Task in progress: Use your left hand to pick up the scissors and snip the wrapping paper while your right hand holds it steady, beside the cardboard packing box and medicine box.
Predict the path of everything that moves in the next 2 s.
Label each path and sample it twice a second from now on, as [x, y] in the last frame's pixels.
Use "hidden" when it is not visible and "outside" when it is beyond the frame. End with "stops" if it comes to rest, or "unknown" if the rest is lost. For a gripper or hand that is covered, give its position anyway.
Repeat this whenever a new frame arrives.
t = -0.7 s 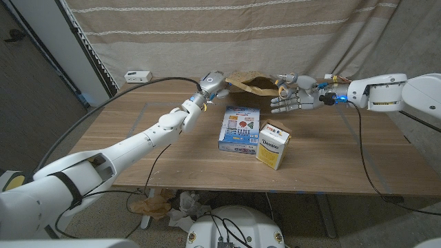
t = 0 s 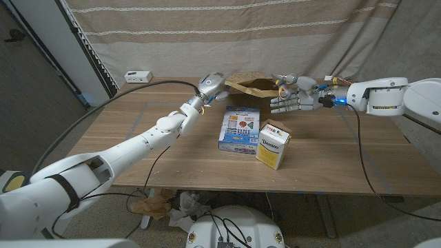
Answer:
robot's right hand: [281, 82] [278, 84] [271, 89] [274, 87] [274, 85]

